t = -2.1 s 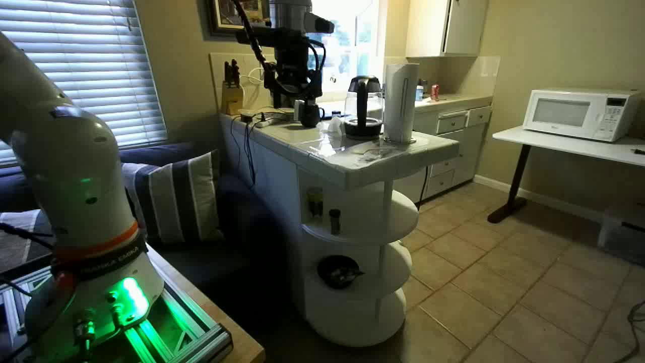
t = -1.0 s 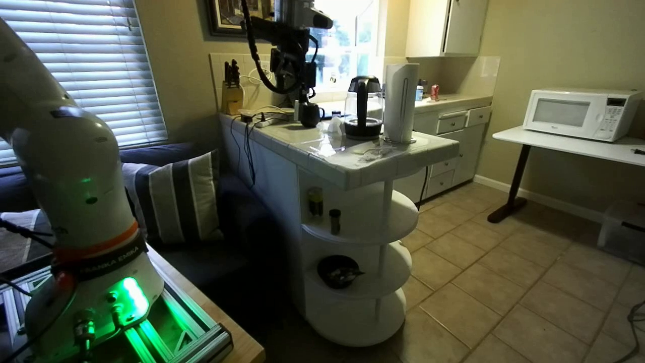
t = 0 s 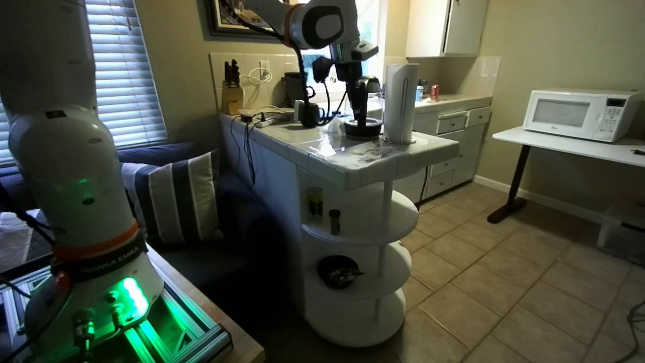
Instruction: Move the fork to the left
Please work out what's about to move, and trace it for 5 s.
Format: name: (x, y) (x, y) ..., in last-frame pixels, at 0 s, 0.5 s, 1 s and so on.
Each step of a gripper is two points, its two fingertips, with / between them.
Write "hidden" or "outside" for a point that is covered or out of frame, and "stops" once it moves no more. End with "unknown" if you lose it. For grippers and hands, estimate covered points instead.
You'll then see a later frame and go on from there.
gripper: (358, 119)/(354, 108) (374, 137)/(375, 127) (374, 140)/(376, 131) (373, 145)/(375, 140) (374, 147)/(375, 145) stops

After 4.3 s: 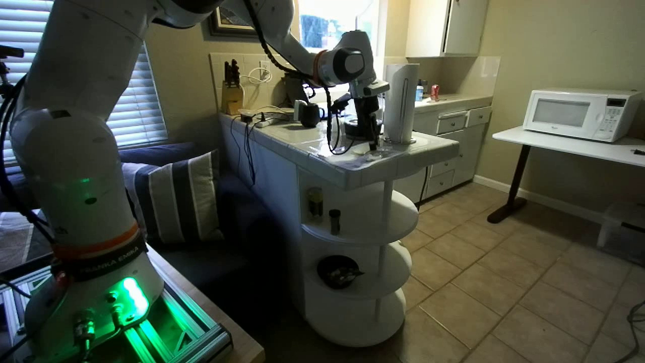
white plastic fork: (363, 154) (363, 154) (364, 154) (362, 148) (349, 140) (329, 134) (309, 128) (304, 130) (304, 133) stops
gripper: (374, 149)/(375, 145) (372, 149)/(374, 145) (372, 151)/(373, 148) (373, 150)/(373, 149) (350, 131)/(351, 130) (317, 116)/(319, 116) (302, 115)/(304, 115) (302, 125)/(304, 125) (304, 131)/(307, 130) (299, 130)/(311, 128) (296, 108)/(309, 105)

